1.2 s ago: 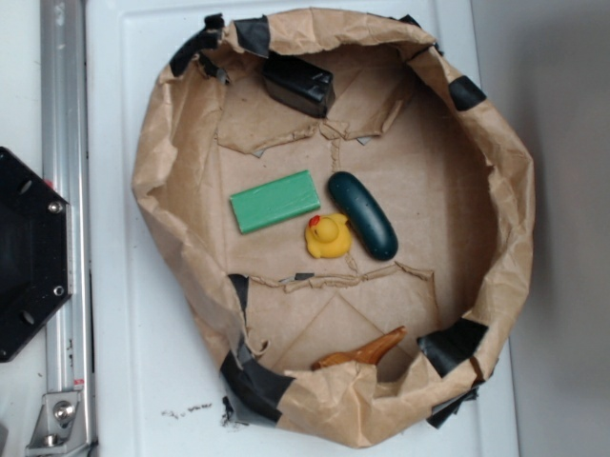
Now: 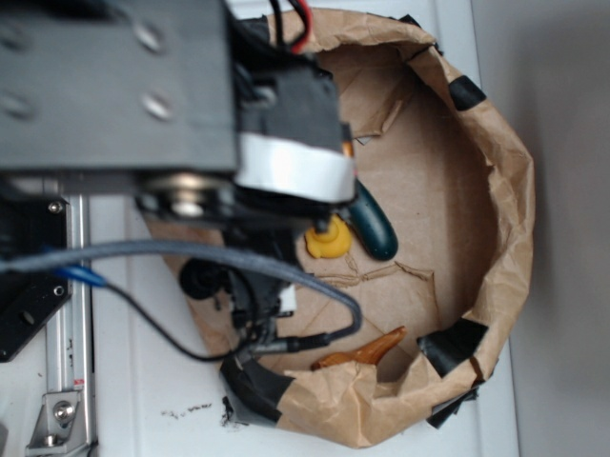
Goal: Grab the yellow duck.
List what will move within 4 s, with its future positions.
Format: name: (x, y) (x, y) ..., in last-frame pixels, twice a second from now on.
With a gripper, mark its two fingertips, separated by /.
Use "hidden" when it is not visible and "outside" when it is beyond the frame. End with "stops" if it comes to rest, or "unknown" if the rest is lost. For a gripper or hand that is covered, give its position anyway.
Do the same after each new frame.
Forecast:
yellow rubber duck: (328, 236) (328, 236) hidden hidden (343, 202) (343, 202) (340, 201) (335, 199) (333, 198)
green rectangular block: hidden (274, 202) hidden hidden (238, 201) (247, 199) stops
dark green toy cucumber: (364, 215) (364, 215) hidden hidden (396, 200) (391, 204) stops
black robot gripper: (267, 281)/(262, 109) (301, 258)/(294, 127) (313, 287)/(313, 163) (323, 302)/(330, 186) (318, 271)/(326, 167) (308, 241)/(317, 143) (332, 239)/(334, 143) (342, 231)/(344, 157) (340, 221)/(346, 166)

